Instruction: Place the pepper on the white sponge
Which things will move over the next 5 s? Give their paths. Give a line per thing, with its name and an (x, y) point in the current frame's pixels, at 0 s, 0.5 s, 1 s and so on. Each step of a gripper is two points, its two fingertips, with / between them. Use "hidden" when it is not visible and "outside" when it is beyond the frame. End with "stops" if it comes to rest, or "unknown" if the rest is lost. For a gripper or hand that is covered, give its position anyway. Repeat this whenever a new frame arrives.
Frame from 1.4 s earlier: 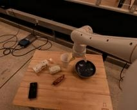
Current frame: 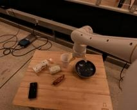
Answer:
robot's right gripper: (69, 64)/(84, 62) (69, 64)/(84, 62) (69, 64)/(84, 62) (66, 67)/(82, 66) (62, 74)/(77, 74) (55, 79)/(69, 78) (53, 81)/(67, 79) (53, 82)/(67, 80) (54, 82)/(65, 81) (58, 82)/(61, 82) (57, 79)/(58, 79)

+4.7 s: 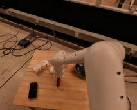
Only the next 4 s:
dark red pepper: (59, 81) (57, 77) (52, 70) (53, 69) (54, 67) (56, 67) stops
robot's right gripper: (58, 81)/(59, 81) (56, 76)/(57, 76) (52, 70)/(53, 70) (53, 69)/(53, 68) (52, 68)/(56, 67) (50, 69)/(61, 66) (49, 70)/(61, 66) (48, 70)/(60, 65) (46, 67)/(58, 62)

